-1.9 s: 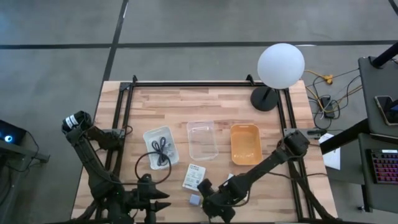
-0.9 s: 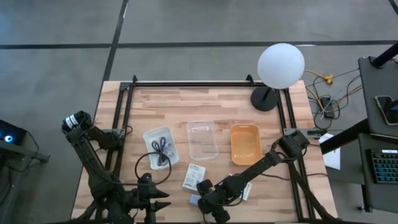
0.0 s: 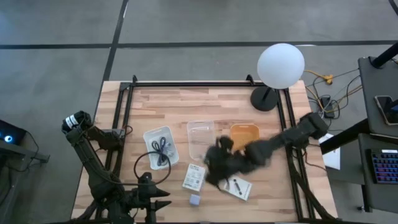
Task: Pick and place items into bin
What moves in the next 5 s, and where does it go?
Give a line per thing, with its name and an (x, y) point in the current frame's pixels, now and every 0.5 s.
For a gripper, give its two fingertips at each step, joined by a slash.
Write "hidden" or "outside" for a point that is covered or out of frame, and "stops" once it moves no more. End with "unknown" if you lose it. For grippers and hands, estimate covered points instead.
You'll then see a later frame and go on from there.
robot's left gripper: (170, 195)/(171, 202) (170, 195)/(172, 201) (170, 193)/(171, 199) (169, 192)/(170, 198) (170, 193)/(171, 199) (170, 193)/(172, 198) (170, 193)/(172, 198) (170, 193)/(172, 199) (171, 192)/(173, 198) (172, 192)/(173, 197) (184, 189)/(184, 191)
robot's right gripper: (204, 161)/(206, 155) (203, 145)/(207, 137) (204, 187)/(205, 173) (191, 206)/(193, 193) (195, 208)/(197, 195) (194, 209)/(196, 198) (191, 207)/(192, 198) (197, 191)/(199, 183) (202, 144)/(205, 137) (205, 157)/(206, 144) (204, 189)/(205, 184)

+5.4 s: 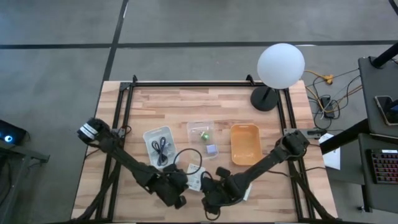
white adapter box: (194, 177) (194, 177) (194, 177) (195, 177) (195, 177) (195, 177) (197, 182) (199, 187) stops
robot's left gripper: (188, 187)/(188, 187) (185, 181)/(185, 181) (185, 181)/(185, 181) (189, 183)/(189, 183) (188, 182)/(188, 182) (185, 170)/(185, 170) (188, 173)/(188, 173) (195, 182)/(195, 182) (196, 187)/(196, 187) (191, 186)/(191, 186) (194, 182)/(194, 182)
robot's right gripper: (210, 189)/(210, 189) (208, 189)/(208, 189) (201, 186)/(201, 186) (209, 191)/(209, 191) (204, 192)/(204, 192) (204, 189)/(204, 189) (202, 187)/(202, 187) (208, 200)/(208, 200) (215, 200)/(215, 200) (209, 203)/(209, 203) (207, 200)/(207, 200)

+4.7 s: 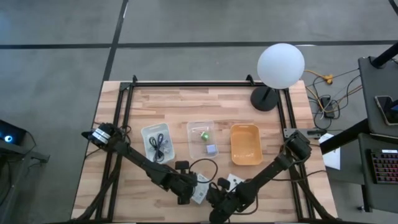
white adapter box: (200, 189) (200, 187) (200, 187) (199, 186) (198, 186) (198, 187) (201, 185) (241, 164) (251, 138) (242, 144) (245, 150)
robot's left gripper: (193, 184)/(193, 184) (193, 183)/(193, 183) (191, 182)/(191, 182) (191, 182)/(191, 182) (191, 182)/(191, 182) (191, 182)/(191, 182) (191, 177)/(191, 177) (193, 172)/(193, 172) stops
robot's right gripper: (209, 201)/(209, 201) (208, 199)/(208, 199) (215, 201)/(214, 196) (208, 186)/(207, 179) (204, 182)/(202, 174) (205, 184)/(202, 179) (211, 183)/(210, 182) (243, 175)/(244, 174) (253, 148)/(254, 148) (244, 148)/(246, 149) (253, 147)/(258, 147)

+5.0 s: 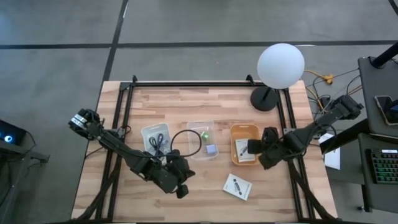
white adapter box: (238, 187) (238, 187) (238, 187) (237, 187) (236, 187) (224, 191) (213, 195) stops
robot's left gripper: (195, 173)/(195, 173) (196, 172)/(196, 172) (202, 179)/(202, 179) (215, 203)/(215, 203) (220, 203)/(220, 203) (211, 202)/(211, 202) (204, 199)/(204, 199) (203, 194)/(203, 194) (203, 194)/(203, 194) (203, 194)/(203, 194) (207, 193)/(207, 193)
robot's right gripper: (253, 147)/(258, 147) (252, 179)/(255, 174) (253, 193)/(254, 193) (253, 185)/(253, 185) (251, 182)/(251, 182) (233, 194)/(233, 194) (229, 196)/(229, 196) (224, 203)/(224, 203) (214, 200)/(214, 200) (224, 200)/(224, 200) (225, 198)/(225, 198)

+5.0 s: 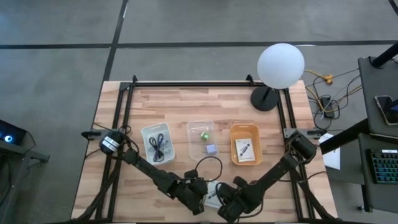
white adapter box: (214, 195) (216, 195) (214, 194) (211, 194) (209, 192) (205, 193) (205, 193) (206, 194) (206, 194) (205, 193) (204, 191)
robot's left gripper: (207, 193)/(207, 193) (208, 192)/(208, 192) (210, 190)/(210, 190) (204, 190)/(204, 190) (199, 189)/(199, 189) (197, 189)/(197, 189) (194, 184)/(194, 184) (194, 186)/(194, 186) (197, 190)/(197, 190) (204, 193)/(204, 193) (212, 191)/(212, 191)
robot's right gripper: (225, 198)/(225, 198) (225, 199)/(225, 199) (224, 199)/(224, 198) (224, 199)/(224, 199) (223, 201)/(222, 198) (216, 198)/(215, 190) (213, 192)/(212, 184) (217, 196)/(217, 188) (215, 197)/(217, 192) (217, 196)/(218, 193) (214, 192)/(215, 190)

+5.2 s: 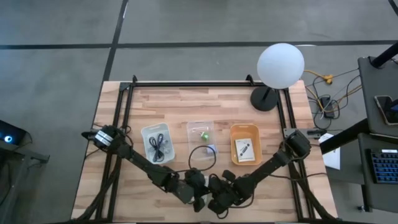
white adapter box: (203, 190) (201, 189) (198, 189) (197, 188) (196, 186) (195, 184) (194, 181) (194, 181) (193, 181) (191, 180) (190, 179)
robot's left gripper: (212, 191)/(212, 191) (197, 189)/(197, 189) (193, 187)/(193, 187) (188, 188)/(188, 188) (187, 188)/(187, 188) (186, 185)/(186, 185) (185, 181)/(185, 181) (185, 185)/(185, 185) (188, 180)/(188, 180) (185, 179)/(185, 179) (180, 180)/(180, 180)
robot's right gripper: (214, 192)/(215, 189) (212, 194)/(213, 191) (211, 194)/(213, 190) (208, 195)/(210, 190) (206, 193)/(207, 186) (202, 187)/(204, 180) (202, 187)/(204, 180) (204, 187)/(206, 181) (206, 191)/(208, 185) (203, 192)/(205, 186) (203, 189)/(201, 181)

